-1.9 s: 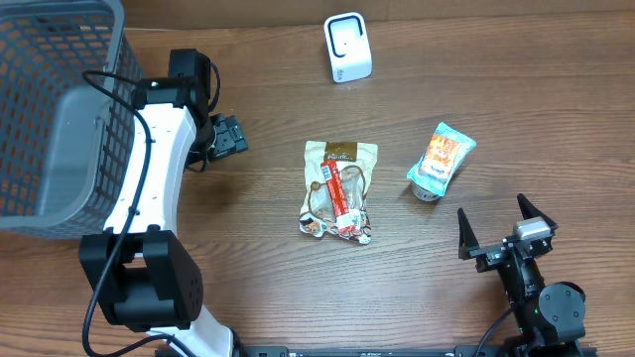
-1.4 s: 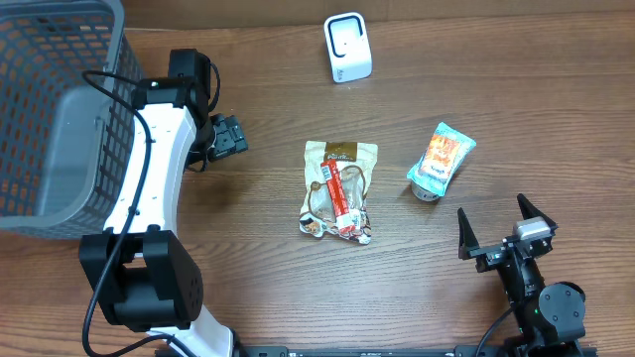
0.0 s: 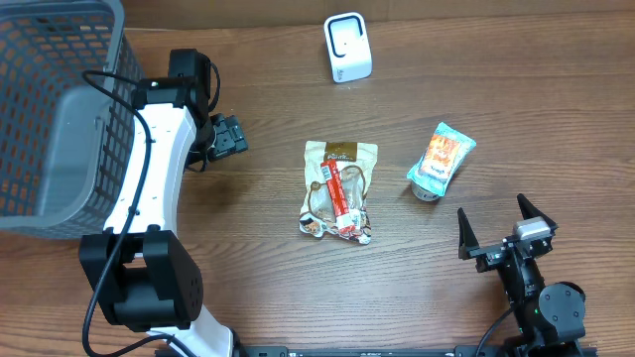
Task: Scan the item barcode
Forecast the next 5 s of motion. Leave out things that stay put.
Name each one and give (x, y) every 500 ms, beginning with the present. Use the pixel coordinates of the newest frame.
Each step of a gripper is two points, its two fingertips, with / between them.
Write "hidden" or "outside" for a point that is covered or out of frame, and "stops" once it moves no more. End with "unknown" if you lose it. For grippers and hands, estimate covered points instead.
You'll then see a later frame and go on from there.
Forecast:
robot's right gripper: (463, 210)/(518, 196) (463, 210)/(518, 196) (462, 211)/(518, 196) (461, 211)/(516, 196) (457, 216)/(510, 201) (495, 220)/(561, 200) (451, 160)/(506, 138) (395, 177)/(407, 173) (349, 175)/(392, 161) (363, 185)/(389, 177) (363, 191)/(385, 186)

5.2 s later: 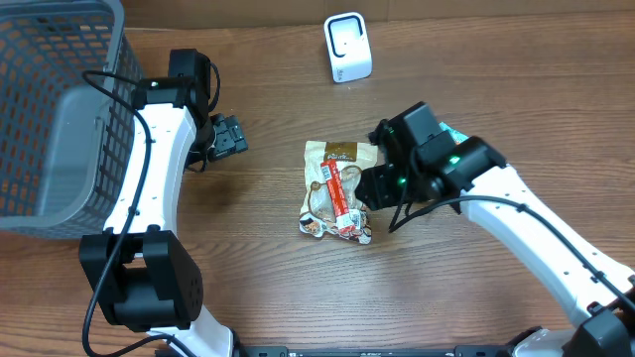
robot's right gripper: (359, 195)/(381, 189) (331, 212)/(368, 196) (333, 208)/(367, 193) (339, 209)/(370, 199) (343, 210)/(374, 202) (346, 217)/(376, 208) (347, 220)/(374, 212) (343, 213)/(363, 208) (338, 214)/(355, 209) stops

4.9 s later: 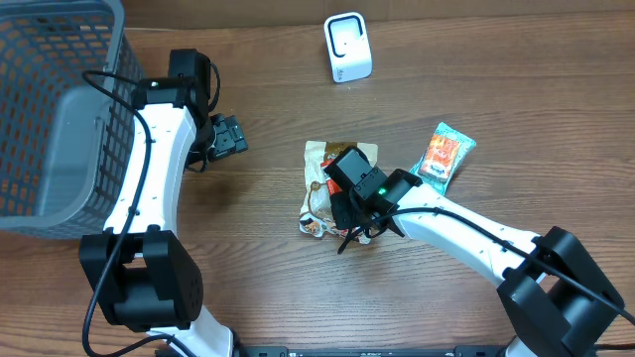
red stick sachet: (337, 196) (337, 196) (337, 196) (337, 195) (338, 194) (338, 192) (337, 195) (329, 202) (320, 209) stops
robot's right gripper: (339, 212)/(355, 208) (338, 213)/(353, 209) (342, 216)/(357, 213) (348, 216)/(348, 216) (348, 217)/(348, 217) (350, 215)/(350, 215) (354, 219)/(354, 219) (350, 221)/(350, 221) (340, 233)/(340, 233) stops

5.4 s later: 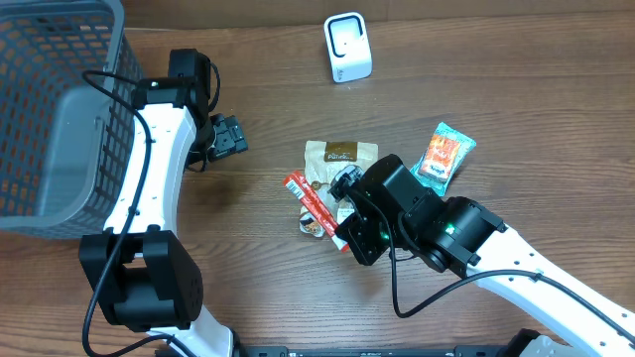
red stick sachet: (317, 211) (319, 209) (319, 208) (324, 179) (355, 48) (345, 25) (356, 22) (363, 26) (366, 35) (370, 48) (369, 44)
robot's right gripper: (339, 233)/(339, 233) (342, 229)/(342, 229) (341, 229)/(341, 229) (341, 210)/(341, 210) (382, 91)/(382, 91) (373, 40)/(373, 40) (379, 38)/(379, 37) (382, 39)/(382, 39) (383, 57)/(383, 57) (385, 63)/(385, 63) (396, 37)/(396, 37)

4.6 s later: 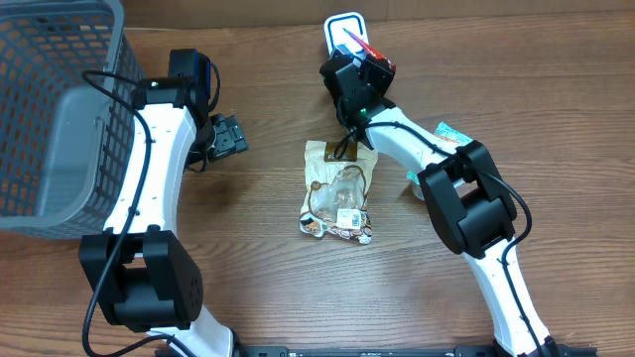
red stick sachet: (370, 50) hidden hidden hidden (518, 157) hidden hidden (518, 157) stops
robot's right gripper: (386, 63)/(386, 63) (404, 31)/(404, 31) (512, 88)/(512, 88) (520, 165)/(520, 165) (513, 176)/(538, 180) (507, 136)/(534, 146) (390, 145)/(418, 148) (301, 177)/(331, 169) (333, 178)/(367, 173) (343, 177)/(375, 174) (351, 202)/(380, 204)

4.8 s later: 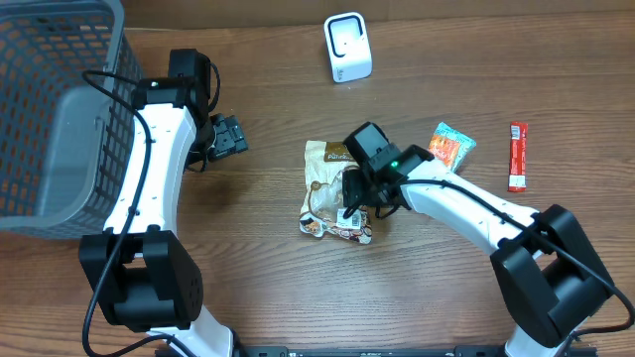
robot's left gripper: (189, 167)/(235, 149) (189, 167)/(235, 149) (189, 167)/(235, 149) (189, 167)/(235, 149) (189, 166)/(235, 148) (222, 147)/(253, 131) (260, 205)/(294, 190) (274, 221)/(307, 207) (284, 217)/(314, 203) (289, 219)/(315, 208) (279, 213)/(312, 202)
robot's right gripper: (347, 193)/(376, 192) (332, 212)/(360, 216) (307, 222)/(336, 223) (330, 214)/(360, 215) (334, 209)/(366, 210) (334, 208)/(368, 208) (334, 208)/(369, 208) (334, 208)/(369, 208) (334, 208)/(369, 208) (332, 206)/(367, 204) (322, 176)/(364, 163)

